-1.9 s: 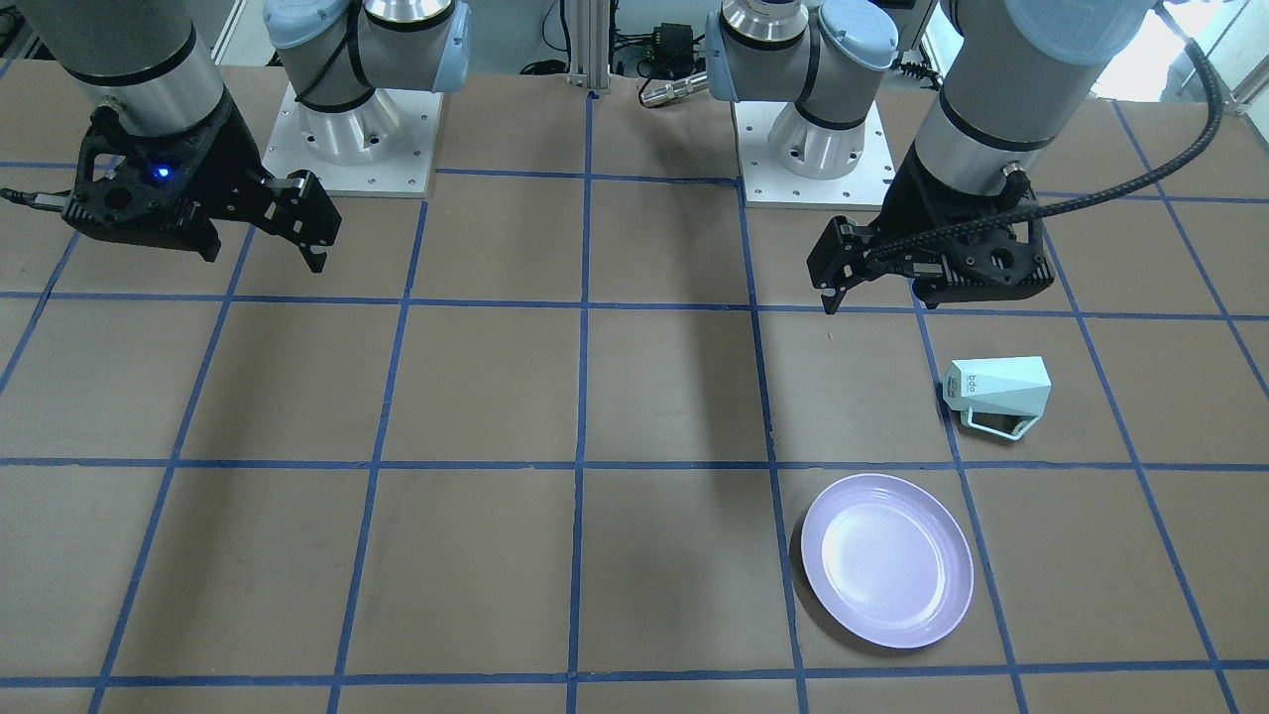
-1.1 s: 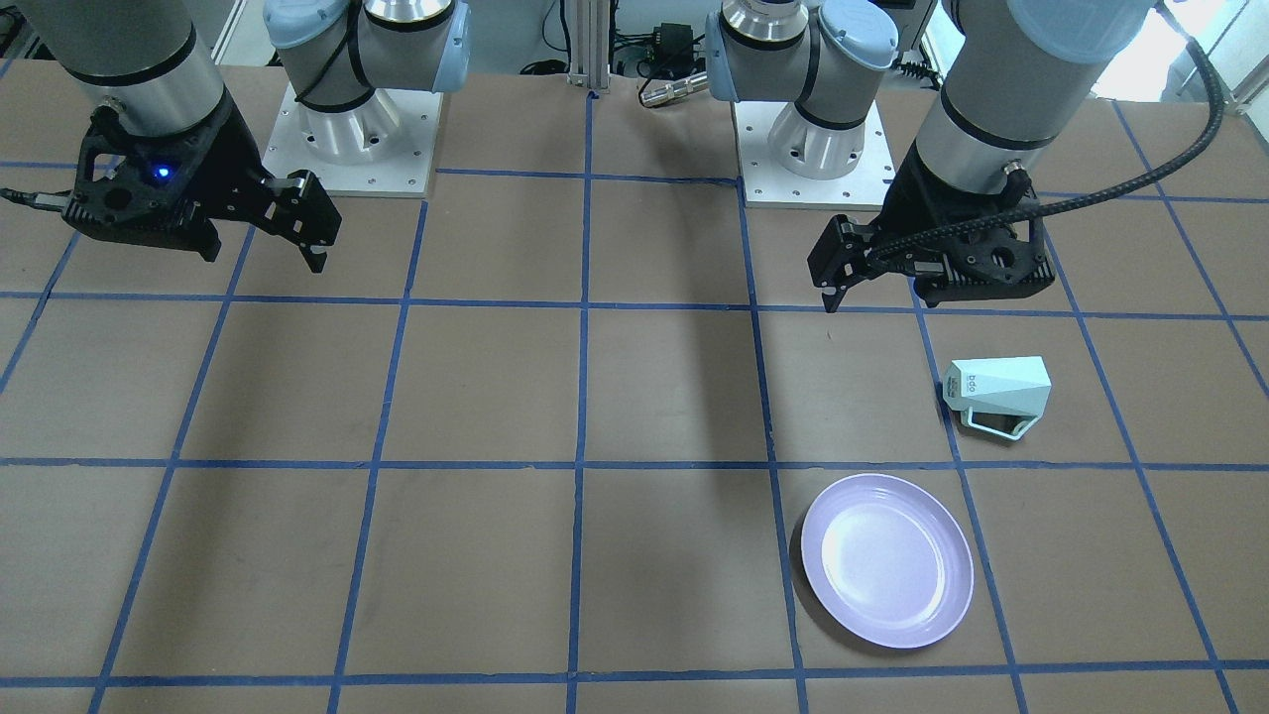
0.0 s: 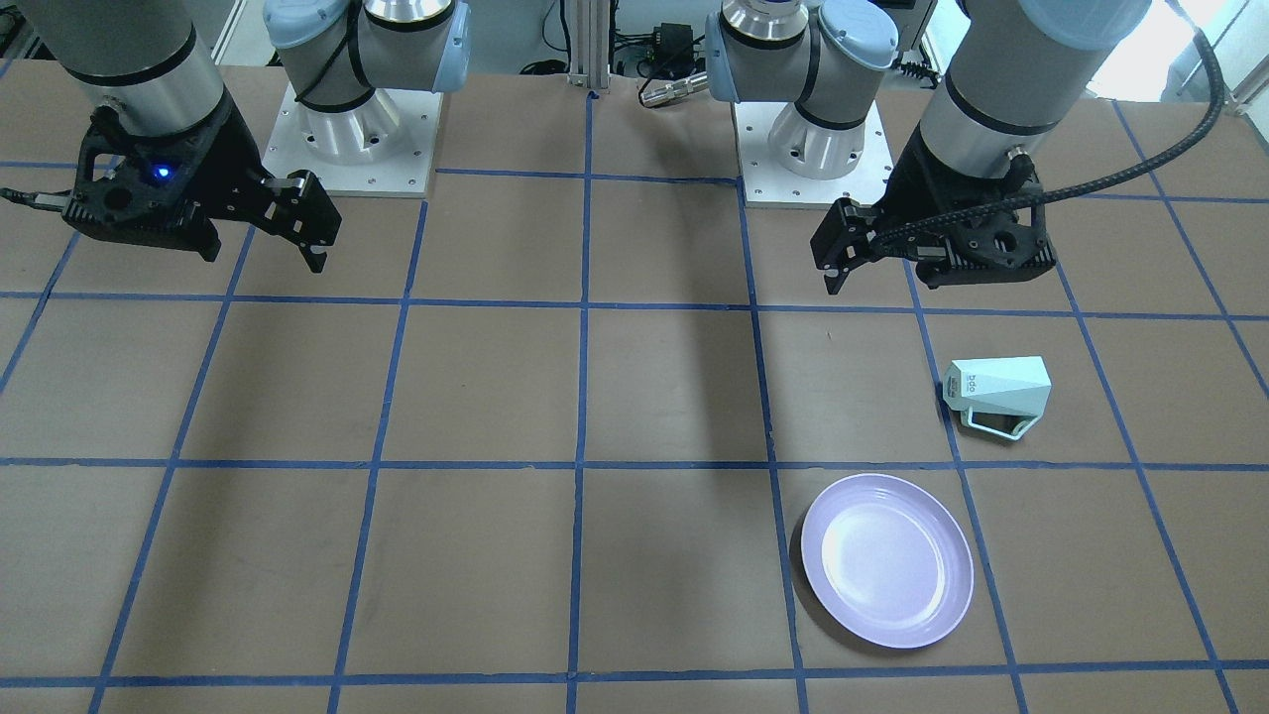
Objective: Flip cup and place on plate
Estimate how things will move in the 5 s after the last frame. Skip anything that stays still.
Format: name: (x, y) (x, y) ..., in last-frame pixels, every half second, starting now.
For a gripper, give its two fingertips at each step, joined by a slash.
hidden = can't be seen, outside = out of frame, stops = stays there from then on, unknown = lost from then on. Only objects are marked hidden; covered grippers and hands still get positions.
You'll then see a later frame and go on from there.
robot's left gripper: (922, 283)/(832, 288) (925, 282)/(834, 288) (942, 285)/(853, 293) (982, 290)/(895, 302) (1032, 303)/(951, 315) (1105, 314)/(1029, 318) (1137, 322)/(1075, 319) (1128, 342)/(1081, 333) (1097, 371)/(1057, 356) (1068, 391)/(1034, 372) (1039, 391)/(1009, 373)

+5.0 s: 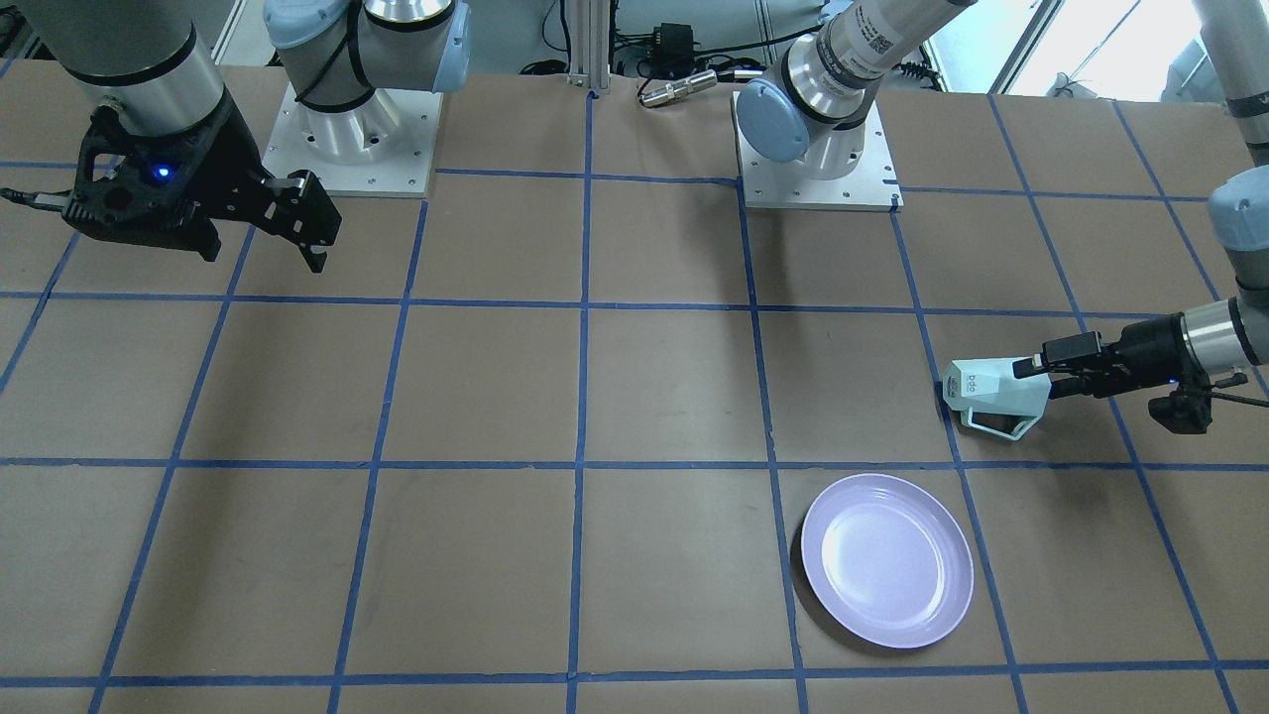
mint green faceted cup: (997, 391) (1000, 392) (1002, 394) (1014, 395) (1040, 396) (1073, 424) (1110, 462) (1012, 519) (959, 538) (936, 546) (922, 552)
robot's left gripper: (1039, 391)/(1009, 373) (1027, 398)/(1000, 379) (1004, 396)/(995, 389) (1016, 395)/(1011, 392) (1044, 392)/(1041, 392) (1094, 394)/(1089, 394) (1077, 453)/(1069, 452) (982, 499)/(973, 499) (931, 518)/(922, 518) (906, 529)/(898, 529) (888, 535)/(880, 535)

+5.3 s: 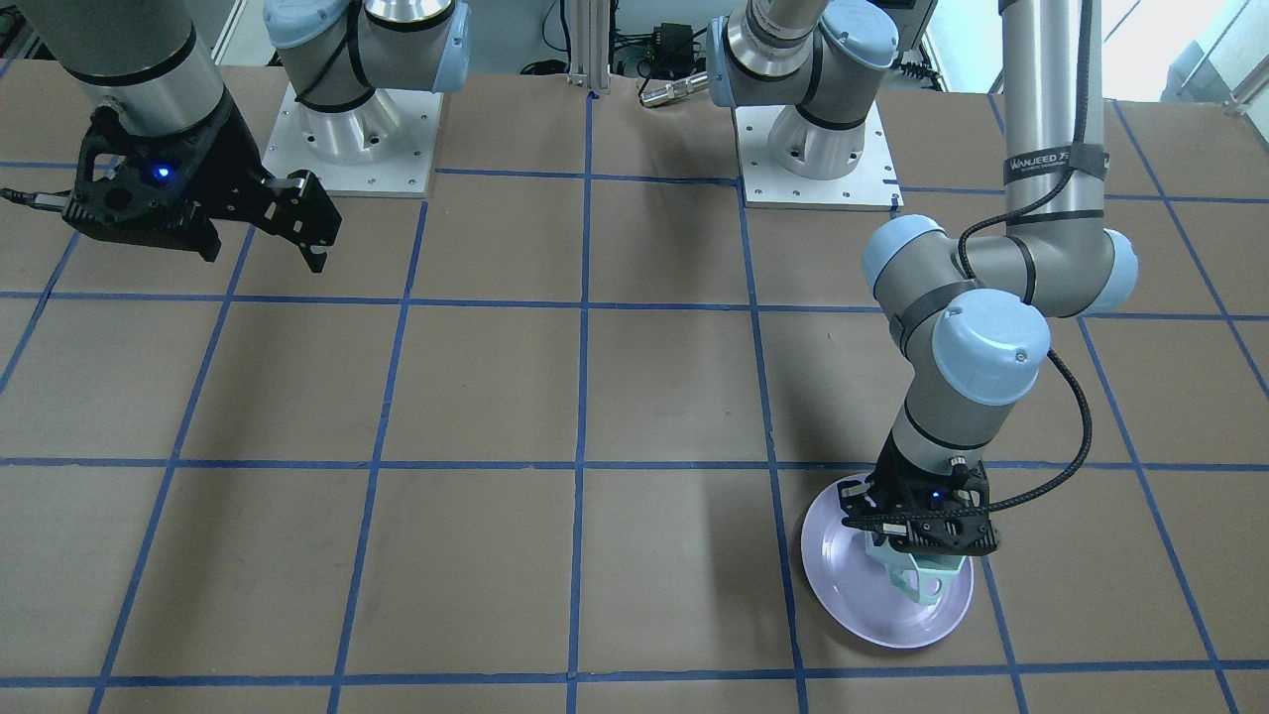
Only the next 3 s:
mint green faceted cup: (914, 555) (914, 540) (914, 530) stops
robot's left gripper: (885, 541)/(877, 540) (894, 532)/(831, 528) (909, 497)/(826, 498) (935, 424)/(846, 429) (933, 351)/(843, 355) (921, 307)/(832, 311) (921, 303)/(833, 310)

